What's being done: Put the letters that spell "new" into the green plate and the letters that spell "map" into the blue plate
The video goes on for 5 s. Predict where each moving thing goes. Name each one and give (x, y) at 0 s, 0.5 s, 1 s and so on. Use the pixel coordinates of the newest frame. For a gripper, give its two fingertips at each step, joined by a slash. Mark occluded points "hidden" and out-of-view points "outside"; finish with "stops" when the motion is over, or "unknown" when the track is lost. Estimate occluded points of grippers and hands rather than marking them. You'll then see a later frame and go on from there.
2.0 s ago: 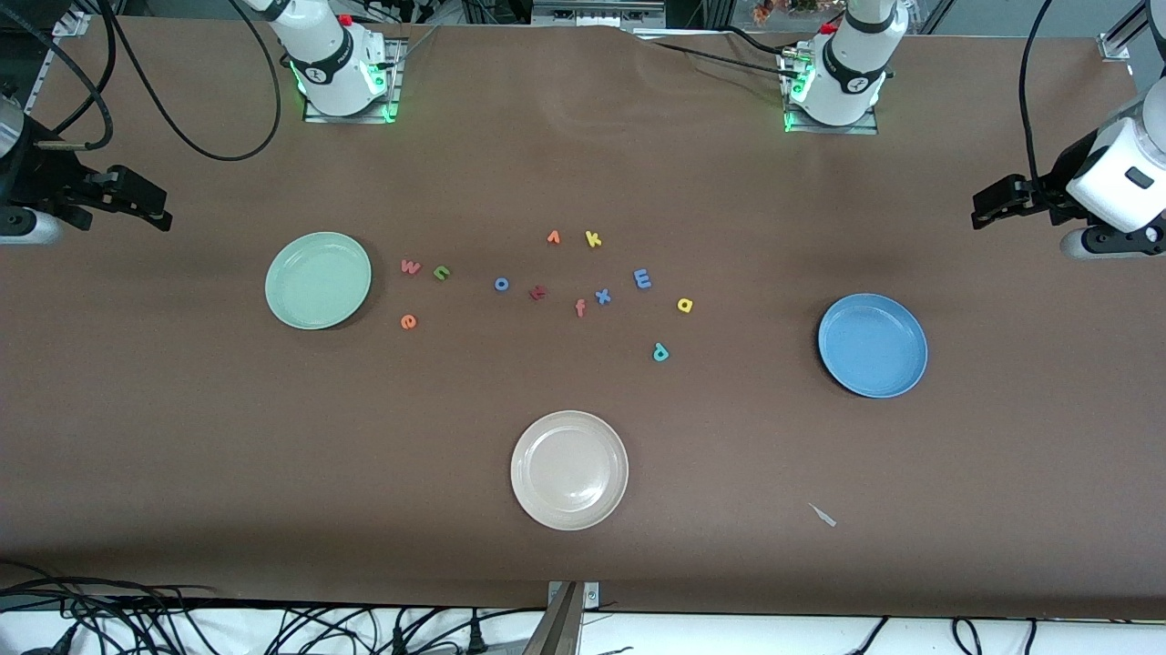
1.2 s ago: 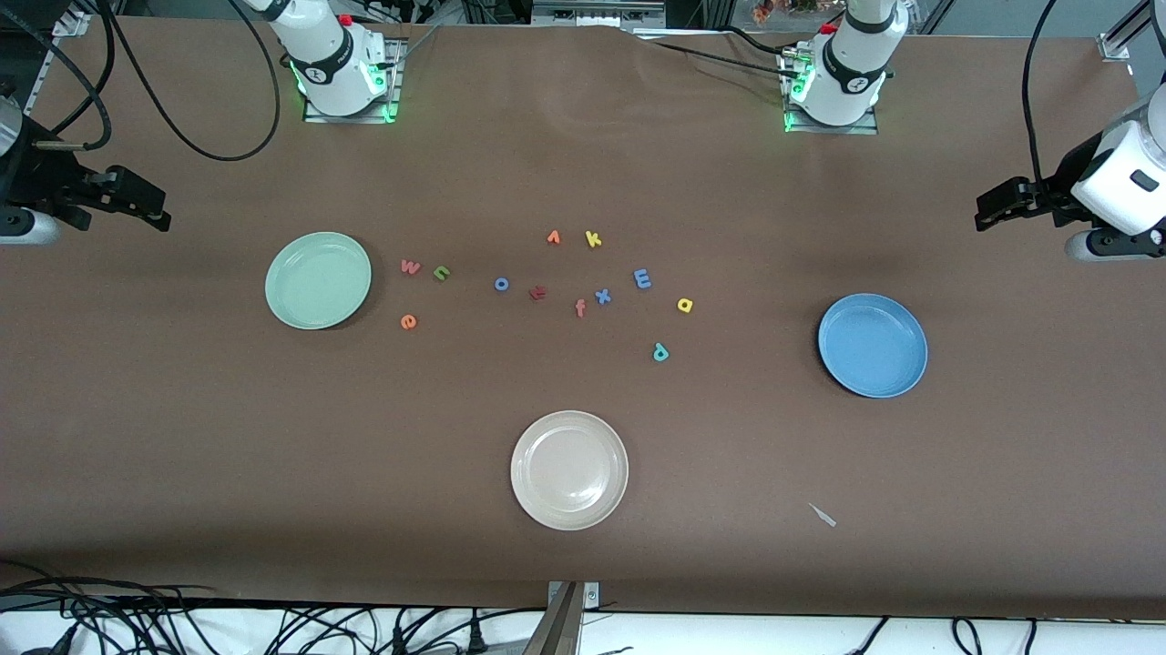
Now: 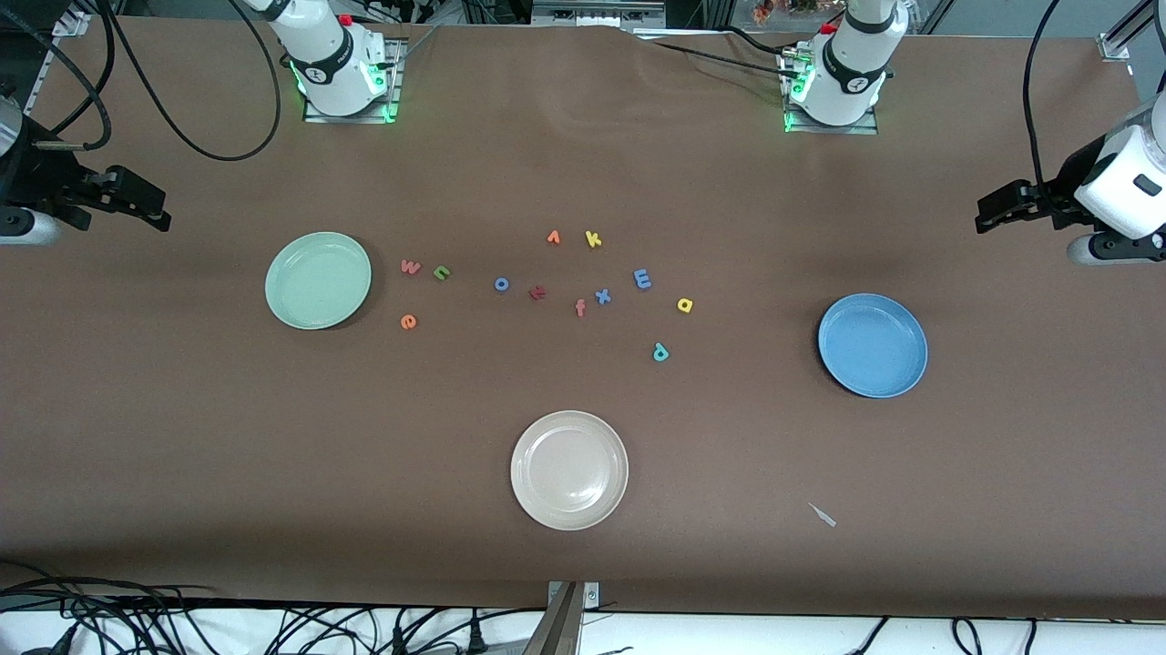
robot's left gripper: (974, 230)/(1044, 227) (974, 230)/(1044, 228) (975, 232)/(1045, 230) (975, 233)/(1045, 231) (974, 234)/(1044, 231) (973, 235)/(1043, 232) (972, 235)/(1042, 233) (972, 235)/(1042, 233) (972, 235)/(1042, 233) (956, 245)/(1024, 244) (843, 294)/(900, 298)

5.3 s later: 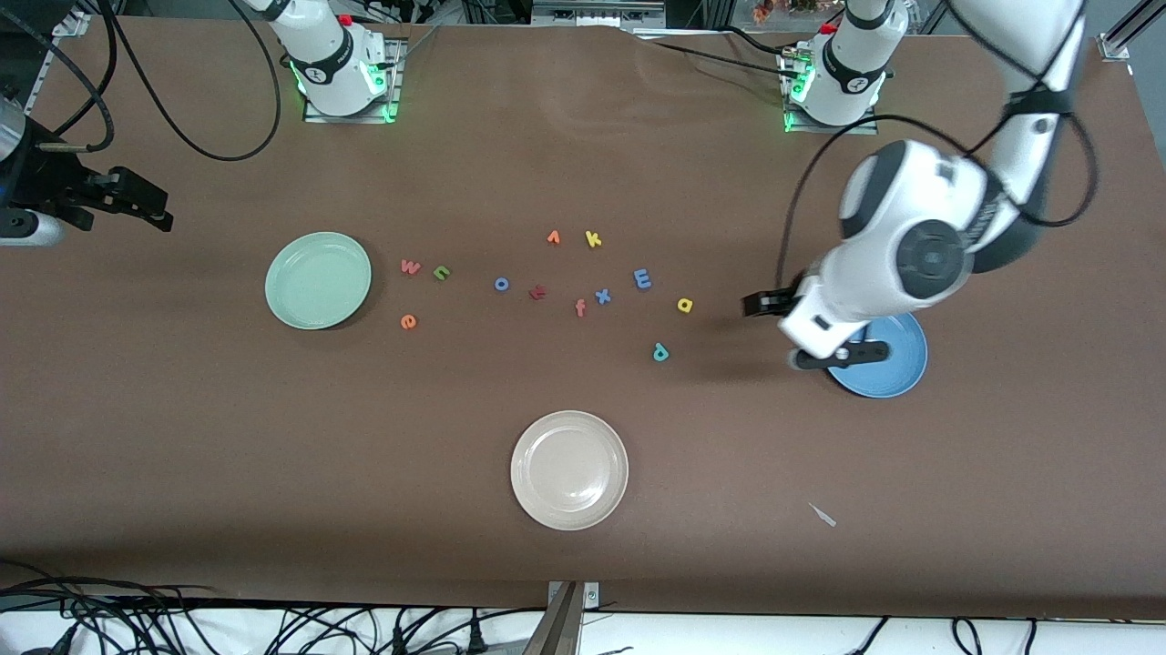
blue letter m: (641, 278) (641, 278) hidden hidden hidden hidden hidden hidden hidden hidden (851, 327)
robot's left gripper: (749, 311)/(803, 306) (645, 305)/(690, 289) (617, 290)/(657, 271) (618, 289)/(653, 275) (626, 287)/(638, 282) (667, 297)/(680, 293) (783, 309)/(798, 311) (850, 327)/(865, 334) (813, 326)/(857, 342) (725, 318)/(773, 323) (674, 296)/(720, 298)
robot's right gripper: (94, 224)/(167, 225) (159, 237)/(225, 234) (314, 264)/(369, 247) (376, 280)/(416, 250) (386, 289)/(415, 253) (395, 286)/(415, 257) (402, 282)/(412, 265) (398, 283)/(405, 272) (342, 289)/(350, 278) (329, 292)/(341, 279) (333, 298)/(365, 263)

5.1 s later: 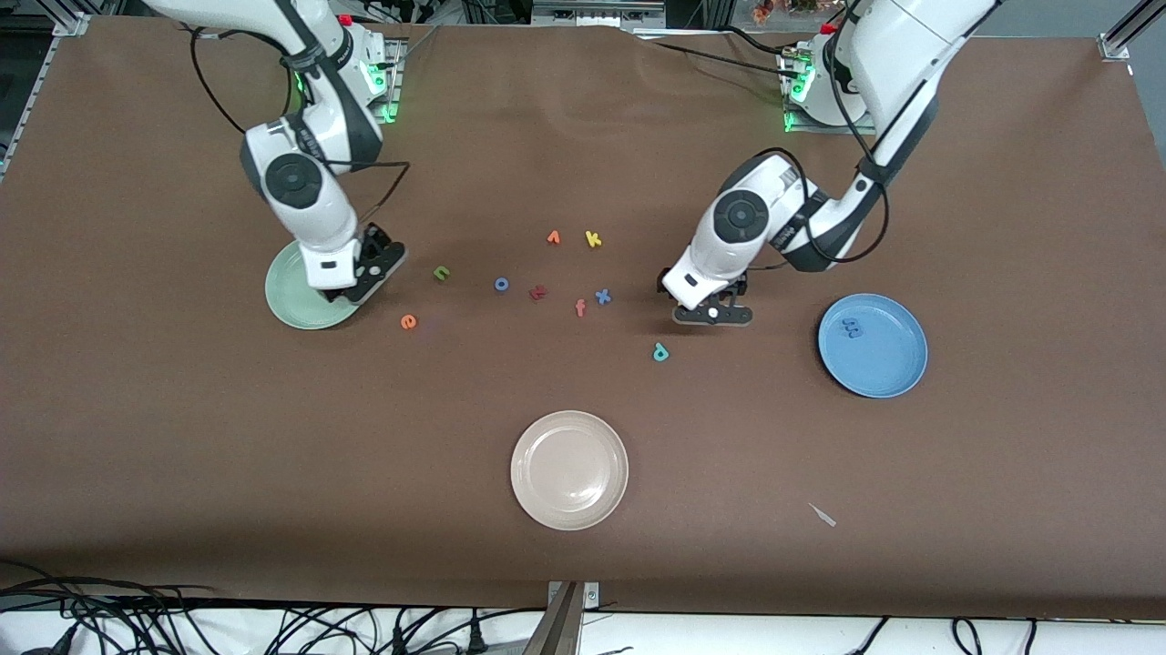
robot's left gripper: (668, 293)/(714, 295) (660, 292)/(703, 294) (666, 299)/(699, 302) (667, 306)/(691, 308) (672, 307)/(686, 308) (715, 314)/(730, 315) (823, 328)/(838, 334) (853, 331)/(877, 343) (772, 346)/(821, 356) (673, 363)/(721, 359) (639, 353)/(683, 341)
robot's right gripper: (346, 294)/(380, 261) (399, 277)/(439, 252) (425, 282)/(450, 259) (435, 279)/(453, 259) (436, 279)/(448, 265) (420, 286)/(429, 277) (329, 284)/(339, 275) (298, 271)/(314, 259) (303, 287)/(341, 258) (360, 290)/(405, 271) (387, 314)/(417, 303)

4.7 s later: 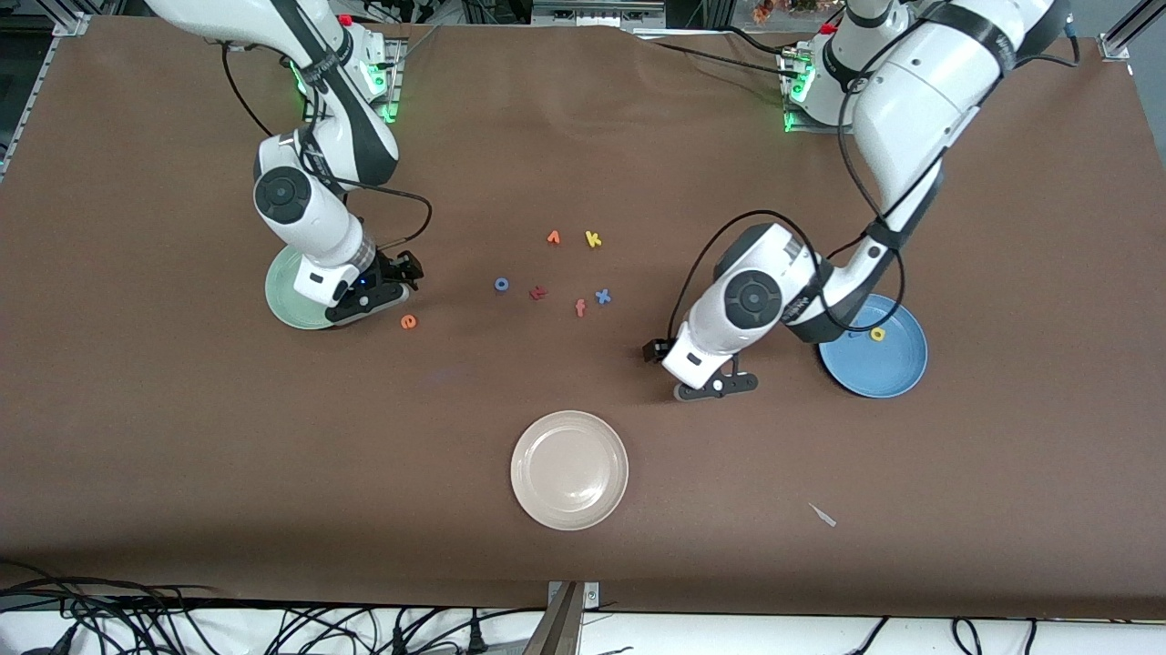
orange letter e: (408, 322) (408, 322) (408, 322) hidden hidden hidden hidden (346, 269) stops
robot's left gripper: (654, 357)/(700, 351) (637, 354)/(678, 338) (642, 358)/(675, 342) (645, 360)/(670, 344) (644, 357)/(659, 346) (645, 356)/(656, 348) (704, 363)/(717, 357) (818, 346)/(834, 348) (855, 338)/(884, 351) (890, 331)/(937, 347) (921, 337)/(976, 341)
robot's right gripper: (370, 301)/(411, 286) (391, 317)/(417, 308) (396, 326)/(420, 317) (400, 326)/(413, 321) (353, 289)/(367, 283) (331, 273)/(345, 268) (317, 278)/(356, 261) (277, 264)/(331, 252) (160, 235)/(228, 235) (99, 222)/(167, 228) (97, 215)/(167, 221)

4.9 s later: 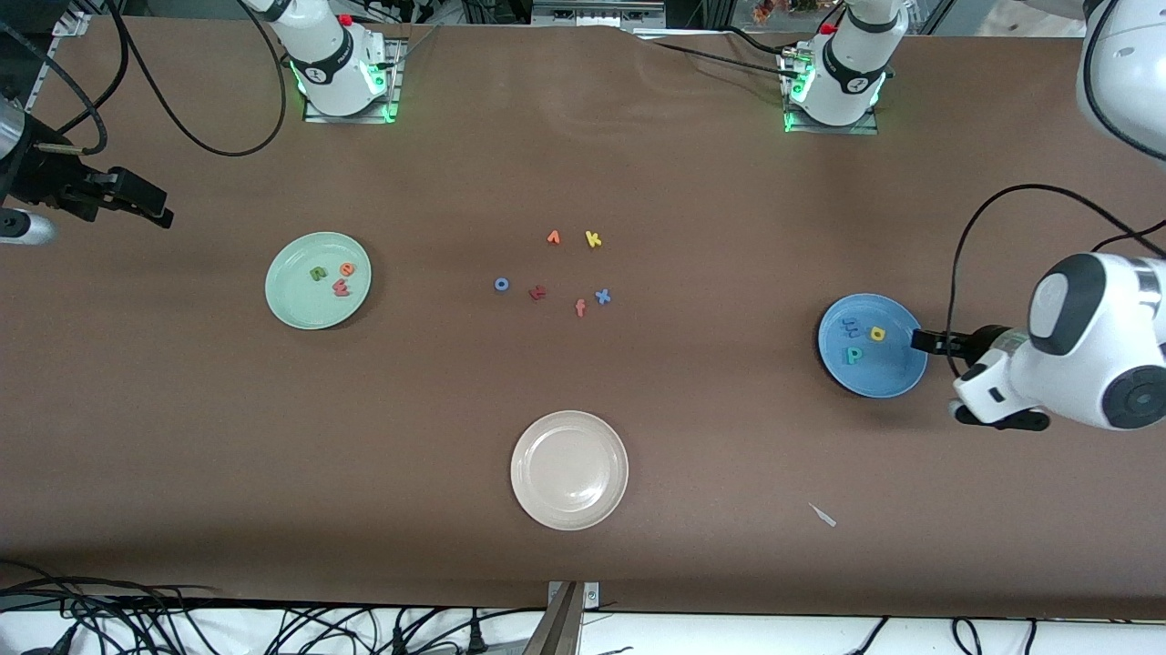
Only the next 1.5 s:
robot's left gripper: (913, 336)/(967, 342) (980, 316)/(1038, 309) (985, 253)/(1053, 249) (984, 222)/(1055, 220)

